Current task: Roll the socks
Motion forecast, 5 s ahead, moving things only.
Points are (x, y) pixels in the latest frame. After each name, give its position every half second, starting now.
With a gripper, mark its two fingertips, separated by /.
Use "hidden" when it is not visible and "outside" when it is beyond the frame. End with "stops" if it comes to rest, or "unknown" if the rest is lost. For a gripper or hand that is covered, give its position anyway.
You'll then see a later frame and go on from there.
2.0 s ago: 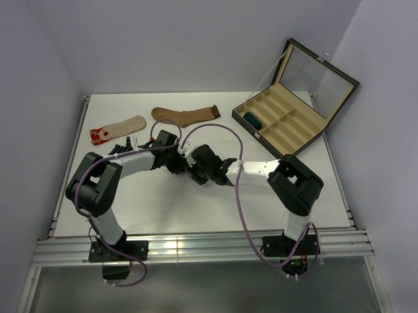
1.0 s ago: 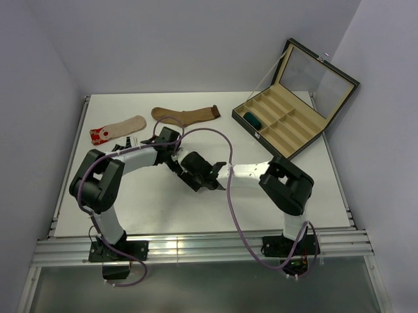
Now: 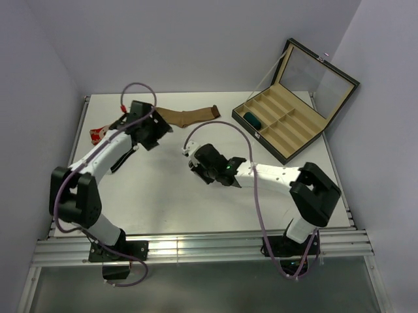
gray sock: (193, 166) (230, 119) (255, 106) (258, 108) (260, 112) stops
robot's left gripper: (159, 143)/(172, 131) (104, 125)/(124, 109) (87, 134)/(107, 118) (91, 133)/(111, 119) stops
robot's right gripper: (202, 175)/(206, 171) (236, 115)/(240, 112) (260, 111)/(264, 109) (262, 114)/(266, 112) (261, 120)/(265, 117) (260, 121)/(266, 116) (260, 120)/(268, 114) (261, 119)/(269, 113) (261, 113)/(265, 110) (261, 118)/(264, 116) (262, 102)/(273, 98)

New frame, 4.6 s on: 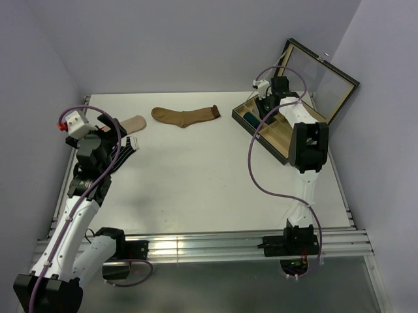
black and white striped sock: (120, 155) (120, 155) (120, 155) (120, 155) (120, 155) (178, 151) (200, 166) (208, 173) stops
robot's left gripper: (94, 133)/(114, 119) (94, 132)/(114, 118) (108, 142)/(127, 128) (122, 146)/(139, 133) (129, 144)/(145, 134) (184, 153)/(203, 157) (188, 159)/(209, 168) (141, 153)/(162, 145) (128, 159)/(147, 149) stops
robot's right gripper: (260, 118)/(264, 116) (265, 94)/(277, 90) (268, 101)/(289, 101) (270, 120)/(291, 122) (259, 129)/(279, 128) (259, 129)/(278, 128) (240, 141)/(258, 136) (213, 167)/(226, 161) (210, 167)/(220, 161) (204, 161)/(215, 153) (185, 184)/(196, 173)

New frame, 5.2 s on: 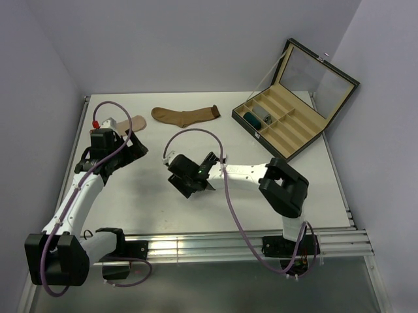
robot's left gripper: (128, 159)/(146, 149) (128, 159)/(146, 149) (130, 160)/(147, 150) (147, 170)/(162, 160) (163, 179)/(179, 170) (170, 184)/(184, 177) (178, 177)/(187, 173) (177, 177)/(186, 173) (179, 171)/(187, 167) (182, 171)/(190, 168) (183, 170)/(187, 169)
robot's right gripper: (186, 190)/(196, 180) (191, 190)/(197, 183) (195, 186)/(195, 186) (187, 185)/(187, 185) (187, 180)/(187, 180) (192, 180)/(192, 180) stops

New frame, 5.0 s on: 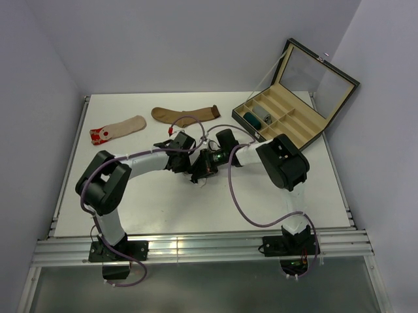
black and white striped sock: (201, 167) (201, 165) (200, 164) (199, 164) (199, 164) (199, 163) (202, 162) (204, 161) (206, 159) (205, 158) (204, 156)
robot's left gripper: (183, 170)/(187, 169) (183, 170)/(187, 169) (183, 169)/(187, 169) (170, 174)/(182, 170) (178, 181)/(186, 178) (184, 176)/(190, 174) (186, 172)/(192, 170) (189, 168)/(194, 166) stops
robot's right gripper: (192, 178)/(192, 178) (195, 178)/(195, 178) (200, 178)/(200, 178) (200, 178)/(200, 178) (198, 178)/(198, 178) (198, 177)/(198, 177) (197, 176)/(197, 176) (197, 169)/(203, 166) (196, 180)/(201, 172) (195, 180)/(200, 172) (197, 176)/(202, 169)

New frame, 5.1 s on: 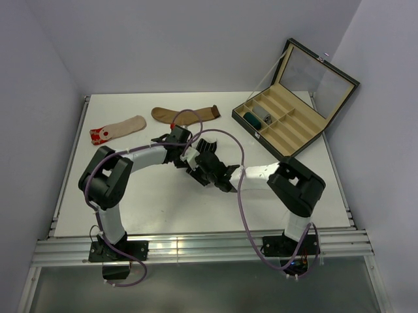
black and white striped sock: (203, 155) (203, 156) (204, 164) (204, 172) (204, 173) (206, 173) (208, 171) stops
robot's left gripper: (188, 166)/(194, 165) (186, 165)/(192, 163) (178, 167)/(188, 164) (169, 181)/(183, 172) (178, 180)/(186, 174) (188, 176)/(192, 173) (192, 174)/(196, 171) (194, 174)/(197, 171) (194, 174)/(198, 171) (194, 173)/(198, 171) (182, 173)/(192, 167)
robot's right gripper: (197, 176)/(203, 169) (198, 172)/(199, 172) (191, 184)/(191, 184) (195, 186)/(195, 186) (195, 185)/(195, 185) (196, 185)/(196, 185) (197, 180)/(199, 180) (190, 179)/(196, 172) (194, 186)/(199, 178) (199, 180)/(201, 179) (200, 179)/(200, 179)

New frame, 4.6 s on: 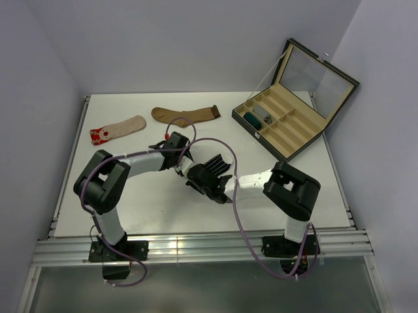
robot's left gripper: (193, 173)/(198, 171) (180, 171)/(191, 164) (186, 177)/(196, 170) (191, 178)/(200, 172) (196, 176)/(202, 173) (198, 175)/(203, 173) (199, 175)/(204, 172) (199, 174)/(205, 172) (184, 172)/(195, 166) (189, 177)/(200, 170) (195, 177)/(203, 172)
robot's right gripper: (200, 180)/(200, 180) (201, 178)/(201, 178) (207, 178)/(207, 178) (208, 178)/(208, 178) (209, 178)/(209, 178) (208, 167)/(214, 165) (205, 180)/(211, 175) (205, 179)/(211, 174) (203, 176)/(203, 176) (209, 178)/(209, 178) (211, 179)/(211, 179)

